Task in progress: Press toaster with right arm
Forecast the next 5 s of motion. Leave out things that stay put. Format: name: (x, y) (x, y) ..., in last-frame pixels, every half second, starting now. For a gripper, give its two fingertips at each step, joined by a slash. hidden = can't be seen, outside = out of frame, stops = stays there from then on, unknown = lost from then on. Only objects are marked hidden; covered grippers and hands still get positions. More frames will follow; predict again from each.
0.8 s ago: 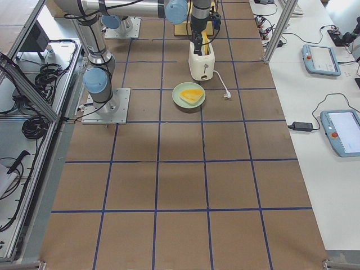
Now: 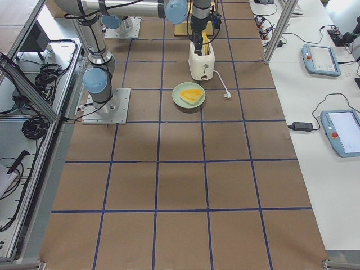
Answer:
black robot gripper: (196, 53)/(200, 55) (198, 57)/(203, 59) (200, 62)/(207, 63) (202, 65)/(207, 66) (203, 68)/(206, 68) (204, 71)/(206, 71) (205, 73)/(206, 73) (203, 68)/(207, 69) (200, 61)/(208, 64) (199, 57)/(208, 59) (199, 55)/(204, 54)

